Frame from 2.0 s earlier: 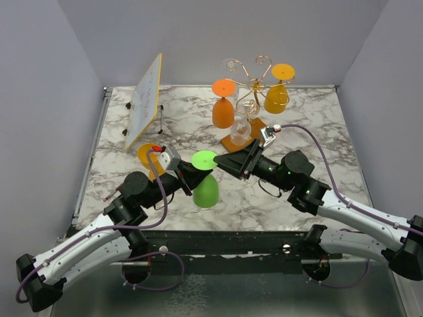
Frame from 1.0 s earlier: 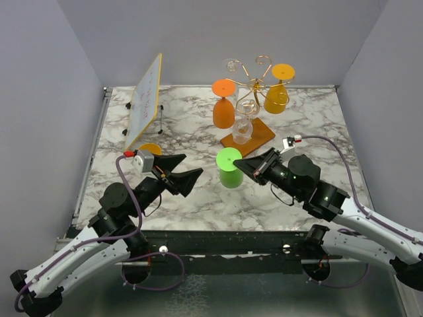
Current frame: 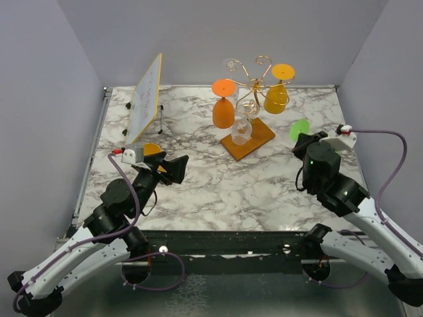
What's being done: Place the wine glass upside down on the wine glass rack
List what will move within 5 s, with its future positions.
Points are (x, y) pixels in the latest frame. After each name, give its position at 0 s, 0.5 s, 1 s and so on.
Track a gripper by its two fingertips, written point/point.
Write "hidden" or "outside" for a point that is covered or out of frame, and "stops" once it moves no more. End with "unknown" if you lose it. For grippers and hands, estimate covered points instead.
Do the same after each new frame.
green wine glass: (311, 139) (311, 98) (300, 84) (291, 89) (284, 97) (280, 104) (283, 109) (289, 104) (284, 108) (274, 115) (277, 114)
robot's left gripper: (166, 152)/(187, 155) (167, 151)/(188, 154) (166, 153)/(188, 155) (164, 154)/(186, 156) (165, 154)/(187, 156) (165, 155)/(187, 156) (167, 156)/(189, 157) (167, 158)/(189, 158) (166, 158)/(189, 158) (163, 160)/(188, 160) (149, 155)/(175, 155)
robot's right gripper: (303, 134)/(303, 134) (302, 97)/(302, 97) (287, 81)/(287, 81) (284, 88)/(284, 88) (275, 92)/(275, 92) (274, 95)/(274, 95) (281, 99)/(281, 99) (287, 100)/(287, 100) (284, 94)/(290, 100) (295, 95)/(304, 105) (306, 119)/(314, 127)

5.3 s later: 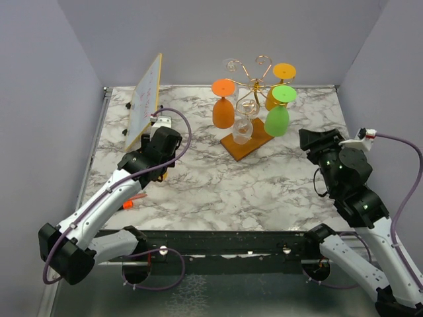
yellow wine glass: (151, 160) (153, 159) (172, 164) (198, 171) (219, 177) (221, 176) (214, 189) (206, 203) (202, 200) (199, 192) (197, 184)
robot's left gripper: (152, 155)/(167, 155) (159, 155)/(164, 155) (178, 158)/(178, 158) (208, 167)/(208, 167) (221, 171)/(221, 171) (219, 169)/(222, 171) (209, 162)/(222, 175) (217, 177)/(227, 184) (219, 188)/(222, 191) (220, 189)/(220, 189) (214, 165)/(214, 165)
robot's right gripper: (302, 130)/(309, 137) (285, 144)/(292, 150) (277, 153)/(283, 159) (253, 168)/(262, 173) (237, 184)/(244, 186) (241, 179)/(241, 179) (249, 166)/(249, 166) (227, 180)/(227, 180) (223, 178)/(223, 178) (223, 180)/(226, 177) (232, 162)/(239, 162)

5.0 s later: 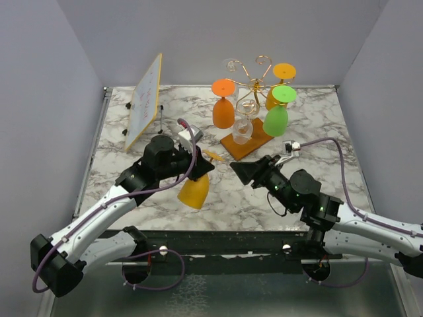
yellow wine glass: (197, 184) (196, 176) (194, 178) (190, 170) (184, 130) (190, 72) (218, 39) (237, 38) (243, 53) (249, 69) (256, 75)
robot's left gripper: (214, 166)/(214, 166) (208, 156)/(208, 156) (206, 161)/(206, 161) (201, 158)/(203, 162) (171, 148)/(186, 166) (148, 151)/(167, 164) (162, 153)/(180, 163) (166, 154)/(184, 163) stops
robot's right gripper: (232, 163)/(239, 162) (231, 156)/(232, 163) (211, 154)/(210, 159) (206, 156)/(206, 156) (190, 134)/(190, 134) (194, 72)/(194, 72) (223, 39)/(223, 39) (239, 39)/(239, 39) (245, 47)/(245, 47) (251, 58)/(251, 58) (259, 62)/(259, 62)

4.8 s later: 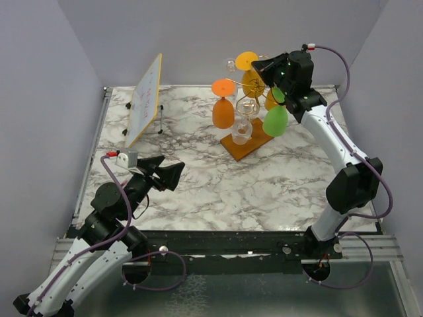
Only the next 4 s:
yellow wine glass: (252, 77) (264, 72) (268, 69) (268, 67) (263, 68) (260, 75) (255, 76) stops
robot's left gripper: (165, 156)/(183, 162) (164, 156)/(183, 161) (164, 156)/(183, 161) (163, 156)/(182, 161) (163, 156)/(183, 161) (164, 156)/(183, 161) (165, 156)/(184, 160) (164, 154)/(185, 158) (151, 145)/(176, 147)
robot's right gripper: (254, 64)/(254, 64) (267, 58)/(267, 58) (271, 57)/(271, 57) (270, 53)/(270, 53) (263, 53)/(264, 54) (261, 52)/(265, 59) (259, 57)/(264, 67) (277, 77)/(284, 84) (309, 146)/(324, 151)

